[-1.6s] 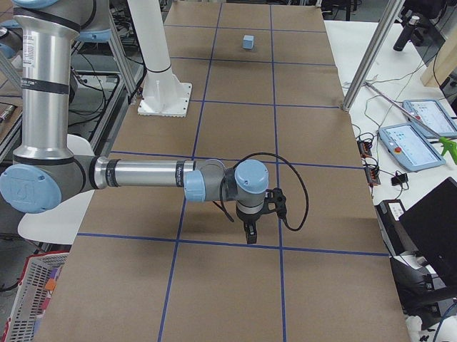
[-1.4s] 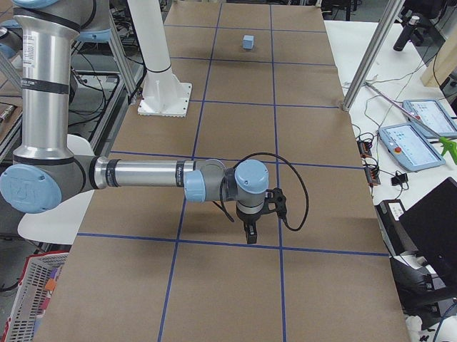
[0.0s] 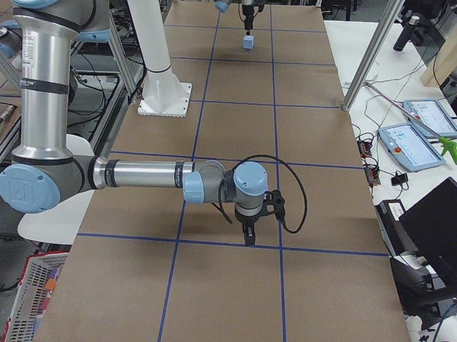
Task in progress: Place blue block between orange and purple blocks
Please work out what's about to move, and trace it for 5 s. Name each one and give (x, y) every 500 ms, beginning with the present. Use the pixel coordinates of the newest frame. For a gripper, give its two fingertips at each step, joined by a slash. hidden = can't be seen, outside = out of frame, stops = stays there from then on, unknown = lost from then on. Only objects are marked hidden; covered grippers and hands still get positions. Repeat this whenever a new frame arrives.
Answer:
light blue block: (248, 42) (248, 42) (249, 43) (255, 46) (256, 58) (252, 81) (251, 95) (249, 99) stops
robot's left gripper: (251, 31)/(248, 37) (249, 38)/(246, 44) (249, 43)/(246, 48) (253, 47)/(251, 51) (258, 58)/(256, 62) (251, 82)/(250, 87) (250, 95)/(250, 100) (249, 96)/(249, 104) (261, 82)/(259, 91) (274, 52)/(269, 61) (277, 28)/(272, 36)
robot's right gripper: (244, 216)/(248, 240) (244, 216)/(248, 240) (244, 216)/(248, 240) (245, 215)/(248, 240) (245, 215)/(248, 240) (245, 215)/(248, 240) (245, 215)/(248, 240) (245, 215)/(249, 239) (255, 203)/(261, 227) (268, 154)/(277, 174) (271, 106)/(277, 124)

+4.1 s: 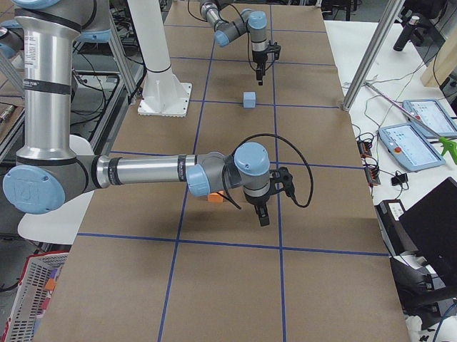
light blue block: (249, 100) (249, 100) (249, 100) (249, 100) (249, 100) (249, 100) (250, 100) (251, 99) (252, 98) (255, 106) (259, 126)
robot's left gripper: (263, 77)/(261, 86) (276, 46)/(271, 54) (276, 25)/(271, 34) (269, 14)/(266, 23) (262, 3)/(260, 10) (258, 4)/(256, 8) stops
robot's right gripper: (257, 197)/(264, 220) (271, 142)/(280, 162) (269, 101)/(275, 118) (255, 84)/(258, 99) (250, 82)/(252, 94) (252, 87)/(253, 98) (248, 92)/(250, 102) (248, 96)/(249, 106) (249, 97)/(250, 106) (257, 97)/(258, 105) (262, 115)/(263, 123)

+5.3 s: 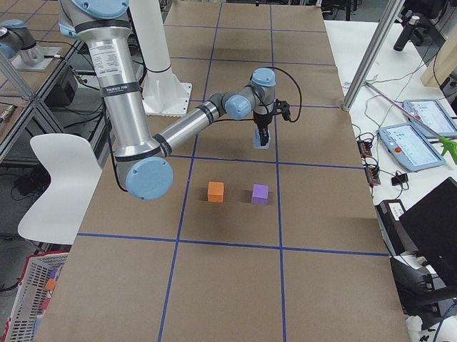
light blue block: (261, 140) (254, 161) (247, 183) (244, 187) (240, 189) (237, 191) (237, 191) hidden hidden hidden hidden
robot's right gripper: (261, 137)/(263, 146) (249, 170)/(249, 181) (248, 180)/(247, 192) (245, 182)/(244, 193) (242, 184)/(241, 195) (239, 185)/(239, 197) (241, 179)/(241, 197) (251, 190)/(255, 210) (243, 217)/(248, 241) (239, 222)/(243, 247) (239, 222)/(243, 247)

